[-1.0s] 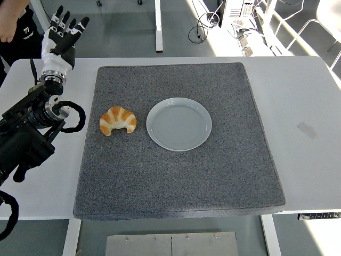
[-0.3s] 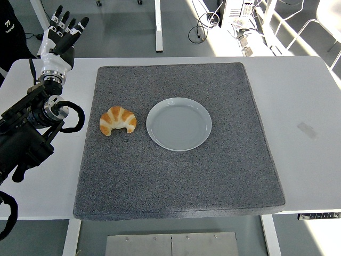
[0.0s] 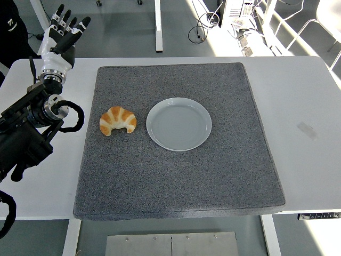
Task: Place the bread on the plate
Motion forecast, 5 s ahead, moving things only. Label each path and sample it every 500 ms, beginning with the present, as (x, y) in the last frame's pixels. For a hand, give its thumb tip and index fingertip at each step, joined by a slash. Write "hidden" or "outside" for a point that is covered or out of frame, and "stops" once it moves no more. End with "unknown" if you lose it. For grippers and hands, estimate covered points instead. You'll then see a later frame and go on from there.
croissant: (118, 119) (118, 119) (118, 119) (118, 119) (118, 119) (118, 119) (118, 119) (118, 119) (118, 115) (120, 105) (124, 89)
white and black robot hand: (89, 18)/(62, 5) (89, 18)/(63, 5) (111, 19)/(89, 1) (129, 48)/(116, 9) (121, 93)/(125, 52) (116, 114)/(125, 76) (114, 126)/(125, 90) (117, 128)/(128, 101) (120, 123)/(130, 102) (122, 110)/(131, 93) (126, 92)/(134, 77)

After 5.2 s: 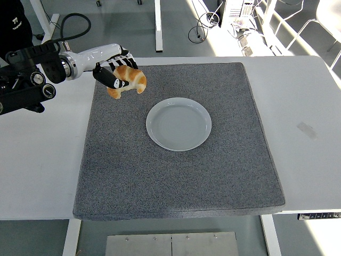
croissant: (127, 80) (163, 95) (170, 107) (173, 118) (173, 122) stops
white and black robot hand: (128, 84)/(137, 68) (164, 99)/(174, 84) (172, 111)/(182, 98) (176, 121)/(185, 108) (178, 120)/(188, 96) (174, 85)/(173, 47) (151, 47)/(135, 12) (121, 30)/(97, 7) (101, 15)/(71, 3) (99, 19)/(69, 9) (91, 16)/(62, 9)

